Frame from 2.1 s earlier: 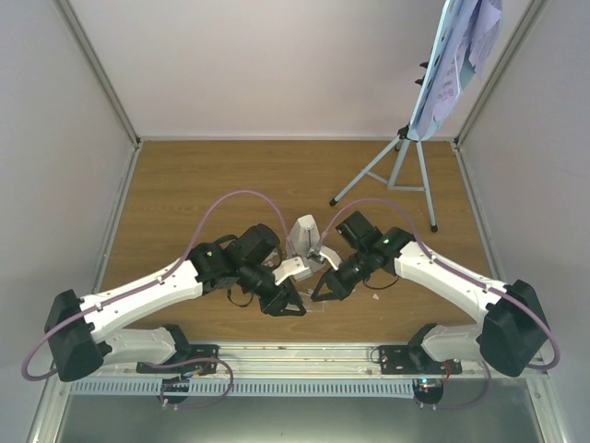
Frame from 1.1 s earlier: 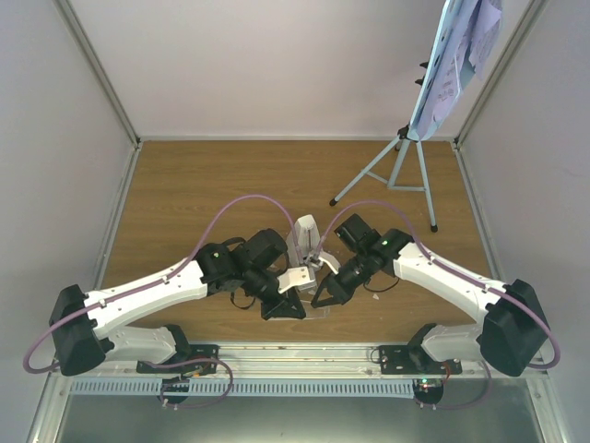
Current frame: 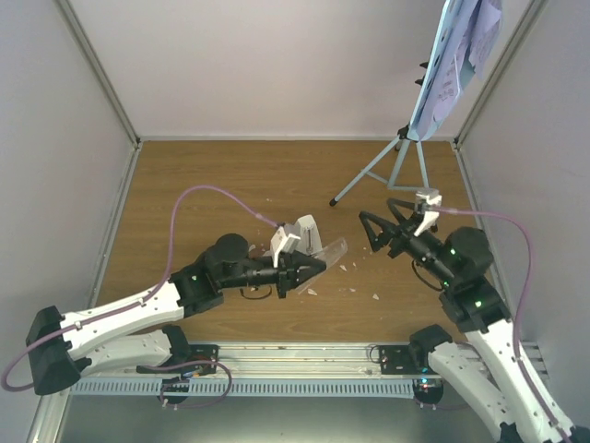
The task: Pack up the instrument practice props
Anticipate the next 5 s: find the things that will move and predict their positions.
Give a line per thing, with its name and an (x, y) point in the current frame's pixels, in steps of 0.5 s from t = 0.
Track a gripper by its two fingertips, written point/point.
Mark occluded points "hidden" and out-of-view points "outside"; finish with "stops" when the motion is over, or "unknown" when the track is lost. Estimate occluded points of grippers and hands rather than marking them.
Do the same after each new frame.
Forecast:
clear plastic metronome cover: (321, 265) (328, 235) (330, 231) (333, 231) (338, 229) (334, 238) (325, 251) (324, 249) (322, 247) (317, 245) (313, 244)
robot's left gripper: (325, 264)/(325, 265) (328, 231)/(329, 232) (329, 232)/(330, 233) (330, 233)/(330, 234) (328, 224)/(333, 242) (295, 177)/(314, 197) (300, 212)/(316, 222) (299, 214)/(311, 220) stops
robot's right gripper: (361, 213)/(387, 200) (346, 230)/(356, 204) (337, 234)/(338, 208) (333, 226)/(332, 211) (332, 226)/(334, 210) (333, 232)/(345, 217) (317, 246)/(331, 233) (316, 245)/(331, 233) (317, 239)/(333, 228) (310, 238)/(326, 228) (304, 242)/(320, 232)

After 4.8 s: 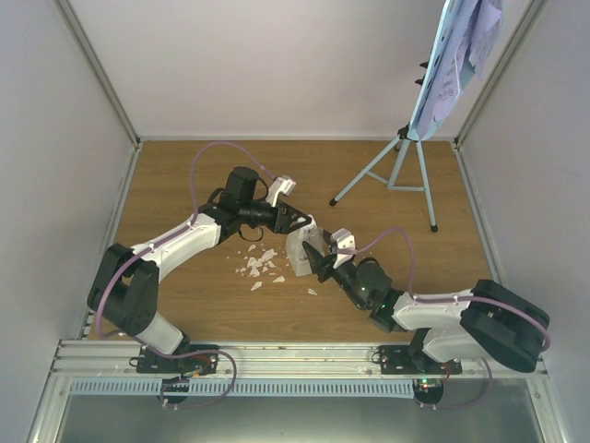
robot's left gripper: (301, 216)/(310, 221) (302, 216)/(310, 221) (302, 216)/(310, 221) (302, 216)/(310, 221) (302, 216)/(310, 221) (302, 216)/(310, 221) (289, 205)/(299, 211) (294, 210)/(301, 215) (297, 213)/(304, 218) stops

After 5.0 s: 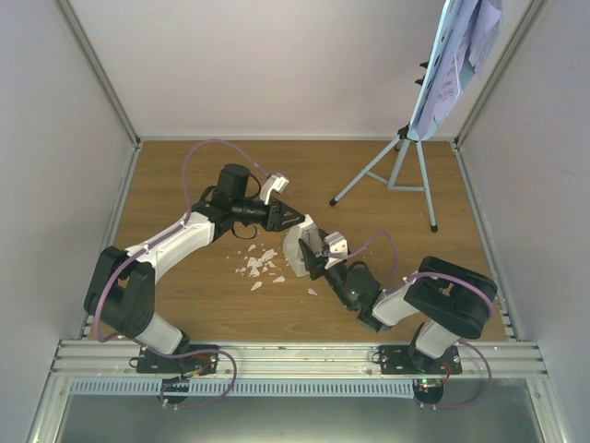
clear plastic metronome cover: (311, 243) (310, 243) (310, 242) (309, 242) (308, 242) (308, 242) (308, 242) (309, 243) (305, 237) (303, 232) (308, 231)
robot's left gripper: (298, 215)/(304, 220) (300, 217)/(305, 221) (293, 209)/(304, 218) (272, 191)/(293, 210) (300, 211)/(317, 238) (296, 210)/(317, 236) (302, 220)/(315, 237) (303, 221)/(313, 234) (294, 215)/(306, 226) (287, 209)/(302, 216) (293, 209)/(318, 219)
robot's right gripper: (301, 239)/(318, 230) (299, 239)/(316, 229) (294, 248)/(319, 233) (317, 246)/(349, 229) (375, 207)/(408, 207) (377, 213)/(409, 214) (376, 214)/(408, 214) (376, 216)/(408, 216) (377, 216)/(409, 216) (371, 223)/(402, 222) (358, 232)/(385, 228)

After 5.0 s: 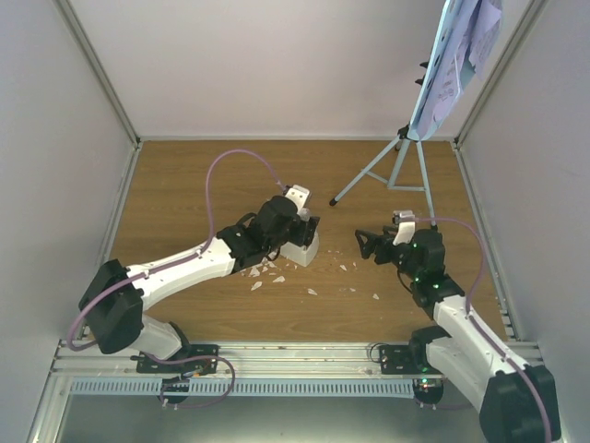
clear plastic metronome cover: (308, 231) (307, 230) (307, 229) (309, 227) (313, 222) stops
white pyramid metronome: (300, 238) (299, 237) (298, 236) (299, 232) (301, 228) stops
robot's left gripper: (293, 208)/(319, 220) (268, 160)/(301, 178) (225, 170)/(261, 188) (223, 177)/(258, 194) stops
robot's right gripper: (357, 232)/(383, 229) (310, 267)/(330, 253) (304, 265)/(327, 254) (313, 252)/(340, 245) (323, 243)/(350, 235) (306, 260)/(333, 249) (300, 259)/(327, 247) (297, 253)/(324, 241) (299, 251)/(321, 241) (302, 250)/(320, 242) (303, 254)/(331, 241)

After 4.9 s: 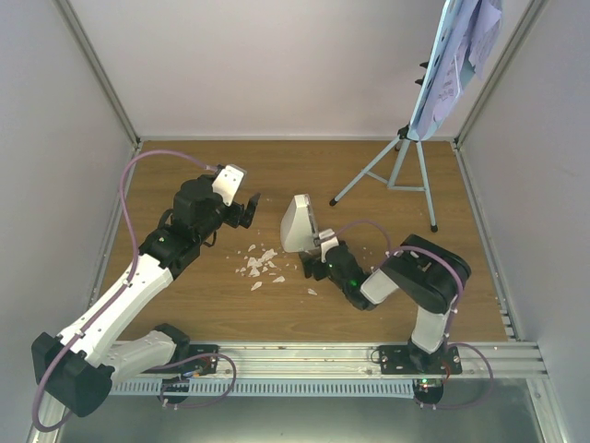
clear plastic metronome cover: (312, 220) (312, 220) (312, 220) hidden hidden (316, 231) (333, 274) (348, 311) (348, 317) stops
white pyramid metronome: (300, 225) (300, 225) (300, 225) (300, 225) (300, 225) (306, 234) (325, 280) (343, 314) stops
robot's left gripper: (223, 177)/(258, 195) (230, 181)/(263, 198) (289, 197)/(321, 212) (294, 196)/(328, 204) (291, 203)/(316, 209) (298, 211)/(316, 219) (329, 251)/(336, 268) (353, 286)/(355, 306) (352, 264)/(358, 304) (275, 164)/(300, 189) (200, 158)/(234, 168)
robot's right gripper: (300, 254)/(327, 242) (332, 228)/(363, 221) (377, 217)/(411, 221) (383, 221)/(417, 226) (386, 222)/(420, 228) (386, 222)/(420, 228) (388, 222)/(422, 229) (388, 224)/(422, 230) (386, 224)/(420, 229) (393, 184)/(428, 184) (415, 137)/(439, 127)

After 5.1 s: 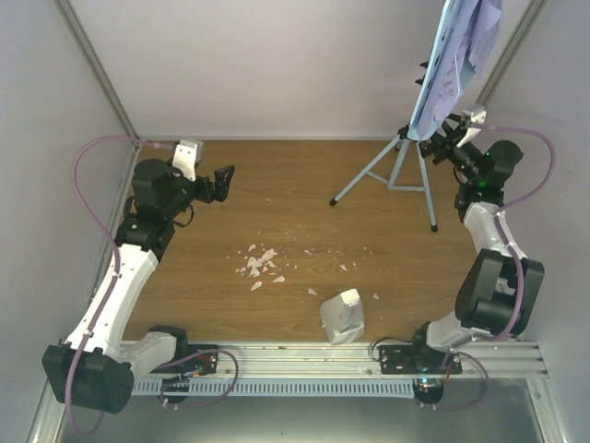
light blue music stand with sheet music: (430, 103) (430, 103) (430, 103) (396, 98) (361, 99) (342, 99) (329, 100) stops
robot's right gripper: (415, 125)/(437, 113) (414, 117)/(429, 107) (412, 108)/(416, 104) (381, 110)/(386, 108) (341, 119)/(348, 117) (330, 124)/(339, 124) (318, 142)/(354, 137) (372, 168)/(402, 163) (344, 166)/(361, 148) (333, 169)/(344, 152) (334, 162)/(337, 158)

